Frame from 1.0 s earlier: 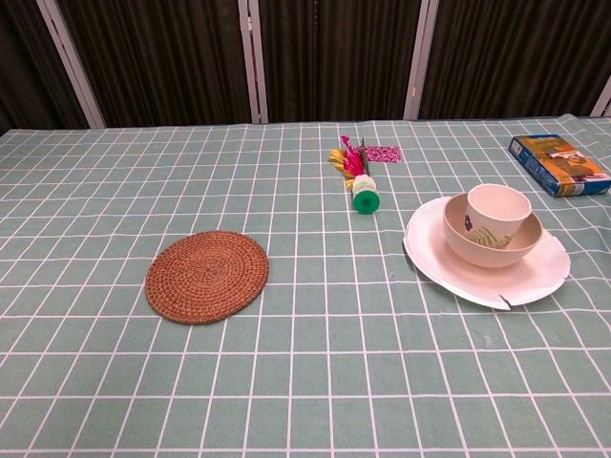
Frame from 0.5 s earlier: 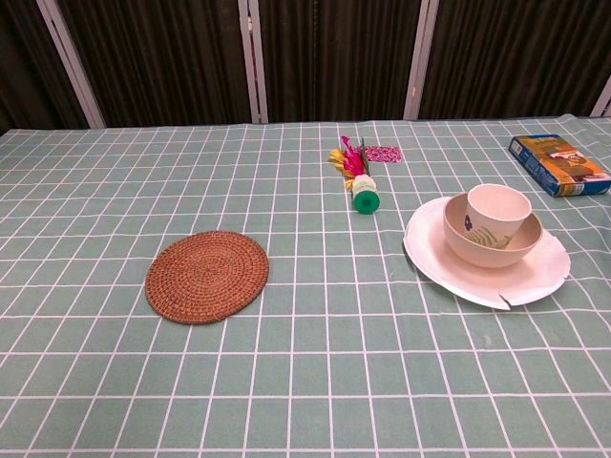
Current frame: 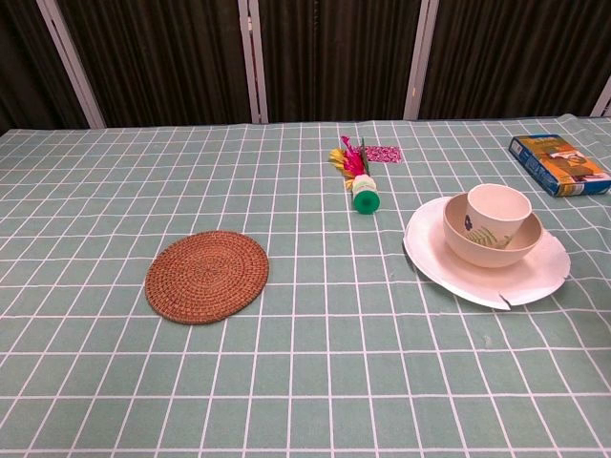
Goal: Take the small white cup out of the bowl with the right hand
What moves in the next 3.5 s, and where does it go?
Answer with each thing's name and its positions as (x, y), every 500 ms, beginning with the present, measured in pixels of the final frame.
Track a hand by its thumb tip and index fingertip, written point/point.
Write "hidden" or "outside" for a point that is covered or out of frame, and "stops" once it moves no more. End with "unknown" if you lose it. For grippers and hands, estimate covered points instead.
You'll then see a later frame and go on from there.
small white cup with leaf pattern: (495, 218) (495, 218) (495, 218) (495, 216) (505, 197) (560, 168) (602, 253) (609, 285)
right robot hand: outside (569, 234)/(559, 203) (526, 236)/(520, 212) (515, 227)/(515, 215) (521, 209)/(523, 200) (576, 160)/(578, 150) outside outside

